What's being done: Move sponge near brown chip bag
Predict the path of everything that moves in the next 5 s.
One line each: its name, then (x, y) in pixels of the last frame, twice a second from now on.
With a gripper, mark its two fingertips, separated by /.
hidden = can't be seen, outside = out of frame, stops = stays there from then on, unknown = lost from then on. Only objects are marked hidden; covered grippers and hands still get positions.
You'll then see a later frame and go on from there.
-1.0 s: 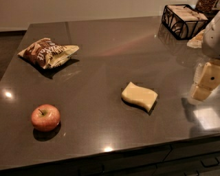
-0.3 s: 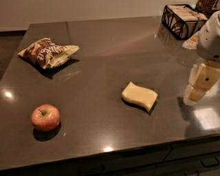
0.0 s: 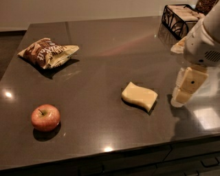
yellow sponge: (140, 97) (140, 97) (140, 97) (140, 97) (140, 97) (137, 94) (128, 84) (115, 73) (101, 64) (93, 61) (89, 60)
robot gripper: (176, 105)/(172, 50) (162, 111)/(159, 59) (152, 116)/(150, 66) (145, 119)/(143, 73) (141, 117)/(138, 79) (136, 104)/(134, 86) (127, 92)/(125, 77) (114, 81)/(113, 67) (100, 71)/(100, 58) (92, 68)/(92, 55) (87, 68)/(88, 55)

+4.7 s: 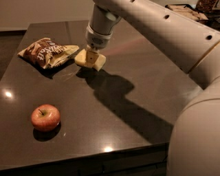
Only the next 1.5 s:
yellow sponge: (90, 60) (88, 61) (86, 62) (87, 67)
robot gripper: (89, 67)/(89, 54) (86, 68)/(87, 55) (84, 69)/(85, 56) (82, 76)/(85, 55)

